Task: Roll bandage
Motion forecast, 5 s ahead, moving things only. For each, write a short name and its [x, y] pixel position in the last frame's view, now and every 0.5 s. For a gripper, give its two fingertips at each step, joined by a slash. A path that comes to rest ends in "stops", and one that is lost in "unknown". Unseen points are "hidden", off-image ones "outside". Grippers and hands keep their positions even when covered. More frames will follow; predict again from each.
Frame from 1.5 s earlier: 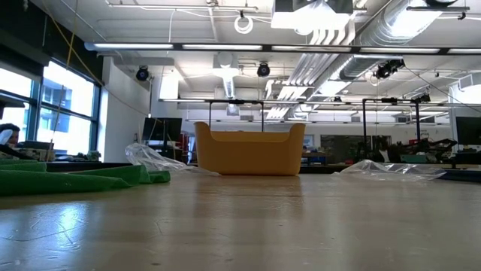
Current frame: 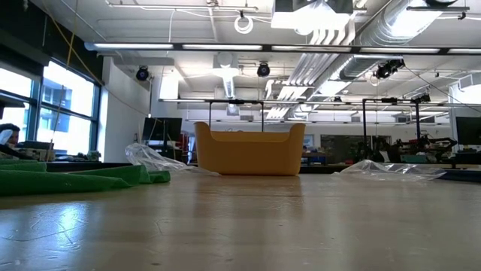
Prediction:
robot's left gripper: outside outside outside outside outside outside outside outside [358, 201]/[358, 201] [317, 216]/[317, 216] [175, 189]/[175, 189]
robot's right gripper: outside outside outside outside outside outside outside outside [397, 88]/[391, 86] [412, 138]/[378, 134] [457, 134]/[428, 139]

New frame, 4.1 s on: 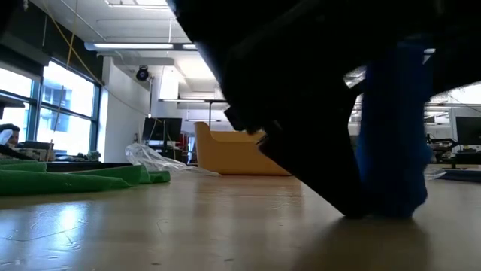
blue bandage roll: [394, 134] [386, 137] [386, 137] [386, 137] [265, 179] [254, 184] [254, 182] [254, 174] [251, 177] stops
robot's left gripper: [349, 222]/[349, 222] [281, 216]/[281, 216] [162, 162]/[162, 162] [256, 2]/outside outside [177, 48]/[169, 30] [232, 165]/[232, 165] [220, 109]/[204, 107] [225, 138]/[215, 141] [213, 182]/[200, 191] [226, 172]/[218, 177]
robot's right gripper: [392, 105]/[378, 101] [408, 136]/[376, 135] outside/[450, 136] [456, 45]/[428, 79] [266, 98]/[270, 117] [323, 108]/[312, 112] [352, 159]/[343, 155] [374, 93]/[348, 106] [306, 133]/[302, 138] [301, 128]/[301, 128] [317, 178]/[317, 178]

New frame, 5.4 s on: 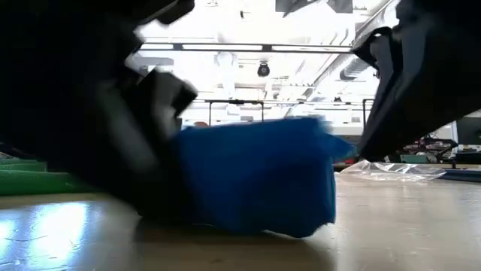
blue bandage roll: [244, 182] [248, 179] [248, 180] [240, 177] [243, 176] [248, 178] [248, 177] [231, 181] [224, 187] [226, 193] [228, 192]
robot's left gripper: [201, 198]/[182, 207] [179, 234]/[154, 249] [179, 235]/[155, 249] [176, 237]/[151, 251] [179, 234]/[156, 248] [175, 235]/[150, 251] [46, 269]/outside [138, 204]/[113, 214] [178, 180]/[167, 183] [182, 178]/[172, 179] [188, 176]/[179, 177]
robot's right gripper: [363, 156]/[363, 156] [313, 147]/[304, 154] [317, 131]/[312, 156] [311, 31]/[296, 90] [231, 86]/[245, 114] [306, 87]/[308, 101] [293, 175]/[299, 175] [215, 128]/[229, 147] [198, 148]/[215, 166] [190, 130]/[206, 159] [220, 145]/[217, 148]

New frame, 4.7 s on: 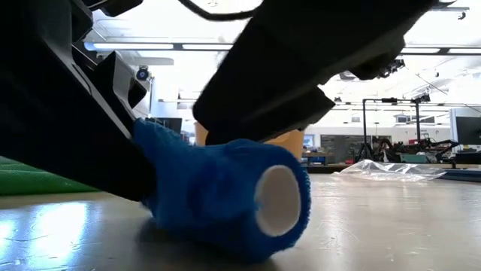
blue bandage roll: [227, 196] [229, 189] [235, 183] [243, 182] [237, 182] [240, 182] [247, 182] [253, 182] [254, 179] [252, 179] [249, 181]
robot's left gripper: [183, 179]/[173, 180] [187, 171]/[177, 171] [154, 201]/[140, 208] [165, 199]/[153, 205] [157, 214]/[143, 219] [185, 195]/[182, 196] [195, 190]/[193, 189] [202, 182]/[201, 180] [218, 116]/[215, 99] [251, 135]/[256, 128] [220, 168]/[222, 167]
robot's right gripper: [202, 120]/[206, 153] [269, 175]/[263, 169] [267, 73]/[265, 84] [338, 60]/[325, 75] [378, 153]/[356, 151] [270, 91]/[264, 111] [293, 133]/[282, 131] [289, 137]/[287, 135] [303, 150]/[303, 150] [305, 151]/[305, 151] [354, 138]/[354, 138]

